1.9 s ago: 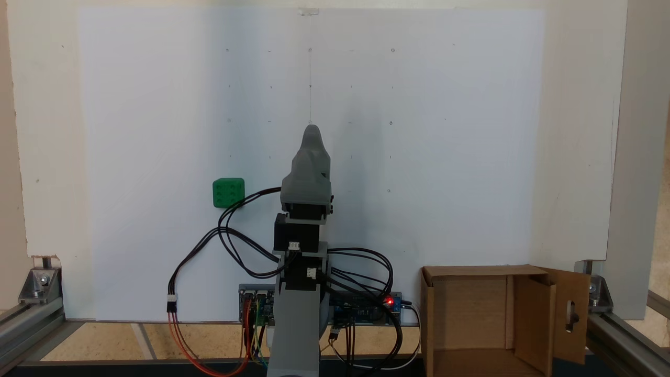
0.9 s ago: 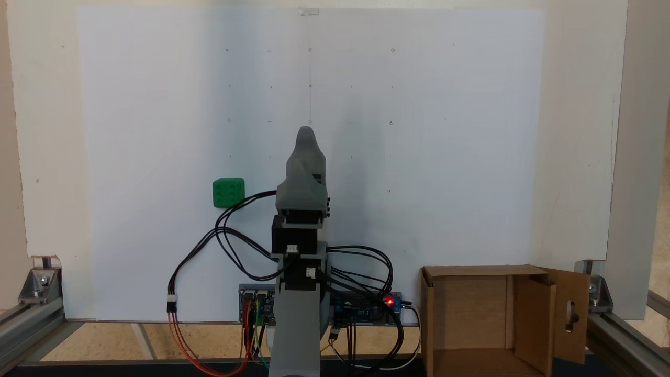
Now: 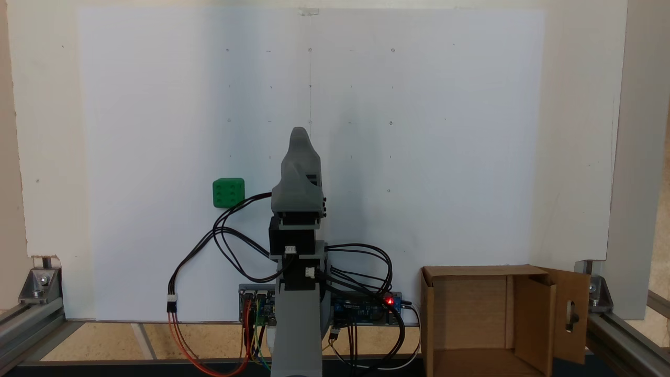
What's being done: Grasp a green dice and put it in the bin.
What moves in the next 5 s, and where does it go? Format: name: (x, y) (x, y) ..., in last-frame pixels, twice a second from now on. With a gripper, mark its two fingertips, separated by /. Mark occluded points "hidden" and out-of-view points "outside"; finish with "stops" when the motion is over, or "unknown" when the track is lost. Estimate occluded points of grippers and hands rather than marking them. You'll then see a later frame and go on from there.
gripper: (288, 176)/(294, 151) (289, 114)/(295, 114) (282, 84)/(273, 106) (261, 162)/(254, 202) (258, 181)/(247, 222) (221, 177)/(220, 219) (209, 172)/(211, 214) (207, 175)/(210, 216) (210, 174)/(213, 214) (213, 169)/(215, 208) (219, 168)/(220, 206)

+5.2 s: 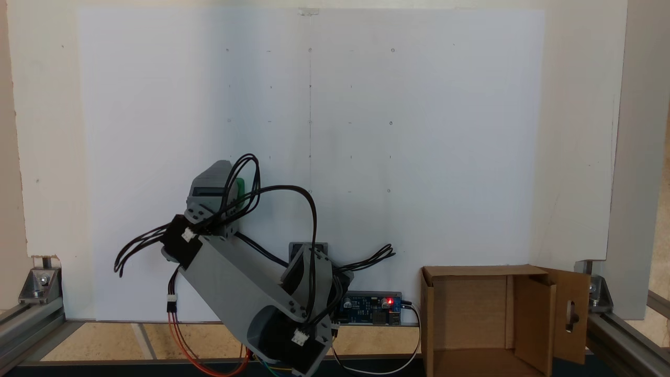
green dice: (228, 193) hidden hidden hidden hidden (456, 195) (473, 282) (483, 321) (481, 295) stops
gripper: (219, 166)/(221, 204) (229, 168)/(229, 206) (234, 183)/(234, 205) (214, 181)/(214, 201) (246, 162)/(237, 183) (417, 124)/(396, 134) (545, 324)/(518, 319) (523, 347)/(491, 341) (636, 304)/(571, 291) (388, 106)/(369, 135) (298, 92)/(300, 115)

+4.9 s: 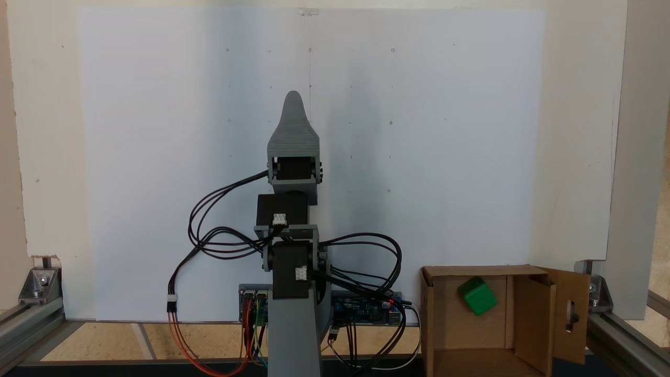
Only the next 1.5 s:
gripper: (287, 90)/(291, 115) (321, 114)/(319, 130) (316, 141)/(316, 132) (311, 171)/(312, 148)

